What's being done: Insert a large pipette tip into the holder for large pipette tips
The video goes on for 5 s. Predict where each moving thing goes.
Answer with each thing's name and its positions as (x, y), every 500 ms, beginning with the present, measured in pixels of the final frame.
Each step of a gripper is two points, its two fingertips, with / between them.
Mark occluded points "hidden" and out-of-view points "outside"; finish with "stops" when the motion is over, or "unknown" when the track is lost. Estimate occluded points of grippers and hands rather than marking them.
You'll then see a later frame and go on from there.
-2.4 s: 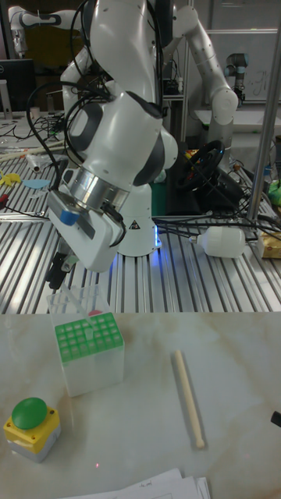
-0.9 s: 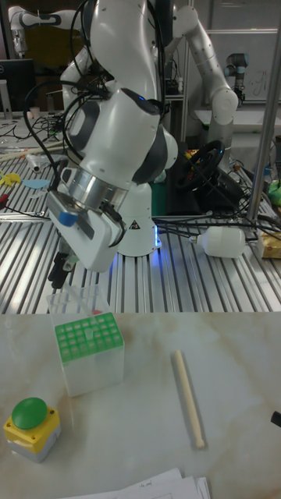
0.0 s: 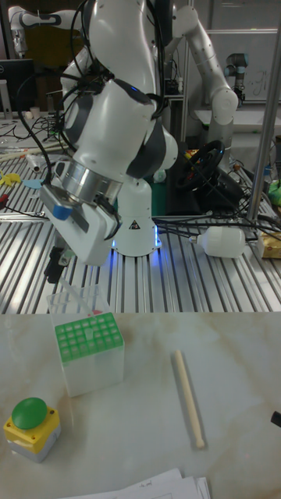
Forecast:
large translucent pipette tip: (77, 298) (77, 301) (77, 304) (78, 305) (79, 305) (81, 306) (79, 303) (78, 303) (79, 304) (80, 305) (81, 306)
robot gripper: (47, 276)/(53, 281) (47, 277)/(52, 283) (47, 279)/(51, 285) (47, 280)/(52, 286) (49, 282)/(53, 288) (50, 283)/(55, 289) (49, 279)/(53, 286) (49, 278)/(54, 284) (51, 279)/(55, 285) (52, 280)/(56, 286) (54, 281)/(58, 287)

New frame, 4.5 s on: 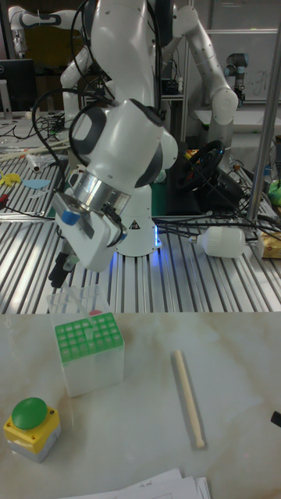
large translucent pipette tip: (80, 305) (81, 306) (82, 306) (83, 307) (84, 308) (86, 309) (87, 310) (88, 313) (90, 317) (91, 321) (93, 325)
robot gripper: (52, 280)/(56, 286) (54, 281)/(58, 287) (56, 281)/(60, 288) (58, 282)/(62, 289) (60, 283)/(64, 290) (63, 284)/(66, 291) (65, 285)/(68, 292) (69, 281)/(72, 287) (73, 277)/(76, 282) (77, 272)/(80, 278) (80, 268)/(84, 273)

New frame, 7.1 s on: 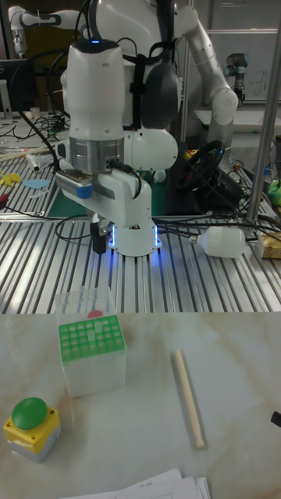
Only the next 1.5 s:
robot gripper: (97, 250)/(101, 253) (98, 243)/(103, 245) (100, 236)/(104, 237) (101, 230)/(106, 231)

